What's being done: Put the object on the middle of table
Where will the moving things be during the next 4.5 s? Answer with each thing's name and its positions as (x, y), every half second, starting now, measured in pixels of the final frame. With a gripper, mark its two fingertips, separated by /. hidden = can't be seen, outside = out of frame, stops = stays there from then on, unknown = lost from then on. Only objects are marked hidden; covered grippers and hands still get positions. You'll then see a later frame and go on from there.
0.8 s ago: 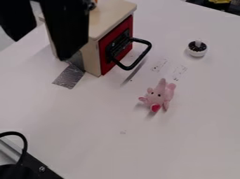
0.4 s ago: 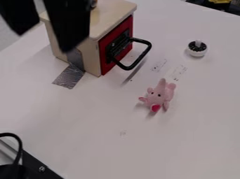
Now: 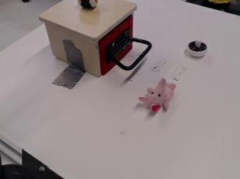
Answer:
toy sushi roll: (88, 1) (88, 1) (88, 1) (84, 1) (84, 2) (88, 34) (94, 84) (99, 128) (102, 144) (98, 138)
black robot gripper: outside outside outside (68, 7)/(91, 10) (72, 8)/(89, 12) (76, 39)/(92, 45) (81, 89)/(98, 98) (85, 132)/(103, 143) (90, 148)/(108, 160) (82, 139)/(111, 157)

